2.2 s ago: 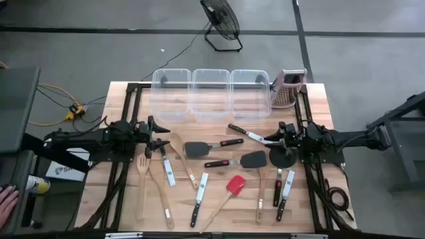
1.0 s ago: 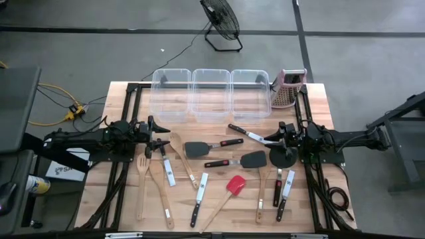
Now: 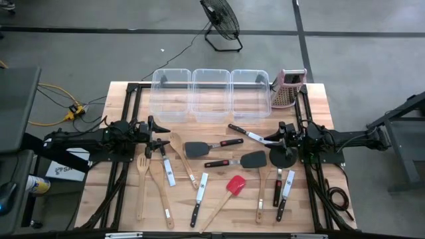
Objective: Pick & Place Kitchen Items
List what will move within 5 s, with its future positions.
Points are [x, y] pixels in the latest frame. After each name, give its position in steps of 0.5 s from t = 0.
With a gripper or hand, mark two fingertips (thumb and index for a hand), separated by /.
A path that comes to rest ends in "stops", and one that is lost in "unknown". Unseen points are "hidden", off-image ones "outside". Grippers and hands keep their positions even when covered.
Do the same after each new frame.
robot's right gripper: [264, 145]/[263, 140] [264, 143]/[263, 138] [264, 139]/[264, 135] [261, 140]/[262, 134] [256, 135]/[259, 129] [249, 137]/[251, 131] [246, 137]/[250, 128] [246, 141]/[251, 133] [245, 141]/[249, 133] [242, 139]/[247, 131] [243, 138]/[249, 130]

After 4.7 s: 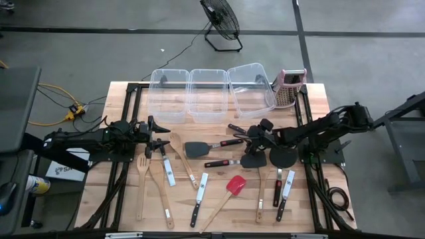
small black-handled icing spatula: [252, 135] [252, 135] [252, 136] [249, 137] [248, 138] [248, 138] [245, 138] [238, 137] [232, 126] [245, 92] [252, 86]
robot's right gripper: [243, 139]/[248, 131] [244, 137]/[249, 129] [241, 138]/[246, 131] [243, 137]/[246, 134] [244, 142]/[246, 140] [244, 142]/[245, 140] [240, 139]/[242, 137] [233, 137]/[234, 135] [226, 124]/[227, 121] [241, 89]/[243, 87] [247, 81]/[249, 78]

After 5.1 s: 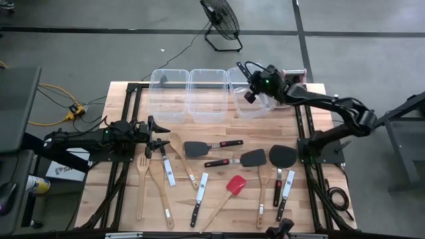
small black-handled icing spatula: [253, 85] [252, 91] [251, 97] [249, 104] stops
robot's right gripper: [247, 82]/[249, 79] [247, 90]/[249, 88] [245, 94]/[247, 92] [244, 97]/[247, 94] [247, 91]/[251, 87] [261, 117]/[266, 111] [272, 146]/[279, 144] [275, 172]/[284, 172] [279, 192]/[289, 193] [281, 203]/[291, 202] [277, 211]/[286, 211]

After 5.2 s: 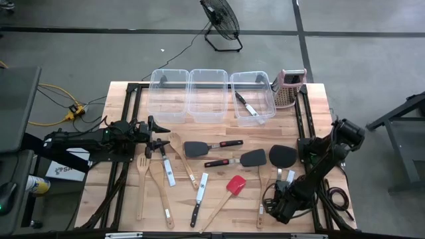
black-handled icing spatula: [285, 195] [285, 195] [284, 195] [278, 171] [271, 147] [264, 123] [252, 92] [250, 76] [251, 87] stops
robot's right gripper: [277, 211]/[286, 210] [282, 211]/[288, 211] [288, 214]/[292, 213] [289, 209]/[292, 208] [276, 182]/[278, 181] [265, 139]/[267, 138] [249, 107]/[251, 105] [253, 92]/[255, 90] [258, 100]/[260, 98] [259, 103]/[261, 101] [259, 104]/[261, 101]

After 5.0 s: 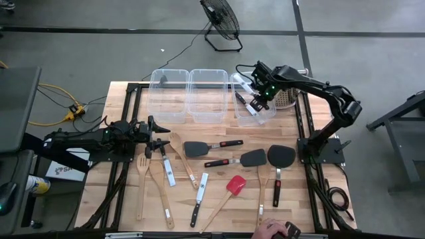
black-handled icing spatula: [252, 90] [250, 91] [246, 97] [244, 101] stops
hand on the right: [274, 238]/[288, 234] [274, 238]/[288, 235] [279, 238]/[292, 237] [282, 238]/[294, 238] outside outside outside outside outside outside outside
robot's right gripper: [259, 104]/[261, 101] [256, 103]/[259, 100] [255, 102]/[261, 97] [257, 102]/[263, 96] [270, 124]/[277, 119] [280, 147]/[290, 143] [283, 164]/[293, 162] [279, 171]/[288, 170] [276, 177]/[284, 177] [276, 176]/[285, 175] [279, 175]/[282, 174]

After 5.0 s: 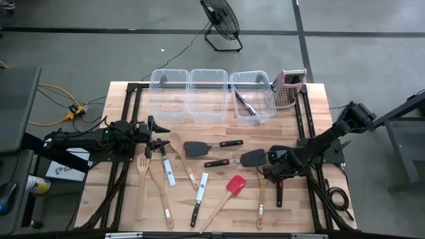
round black turner: [280, 171] [273, 162] [264, 150] [254, 137] [241, 120] [228, 102] [221, 85] [221, 77] stops
robot's left gripper: [170, 132]/[170, 143] [170, 132]/[170, 143] [170, 131]/[170, 142] [170, 130]/[170, 141] [165, 119]/[164, 126] [170, 110]/[170, 116] [191, 103]/[194, 114] [198, 95]/[204, 105] [198, 97]/[204, 107] [200, 99]/[203, 105] [200, 101]/[201, 103]
robot's right gripper: [279, 175]/[282, 174] [278, 176]/[280, 175] [266, 168]/[268, 167] [247, 142]/[248, 140] [241, 121]/[241, 119] [224, 108]/[224, 106] [212, 90]/[213, 89] [213, 80]/[214, 79] stops

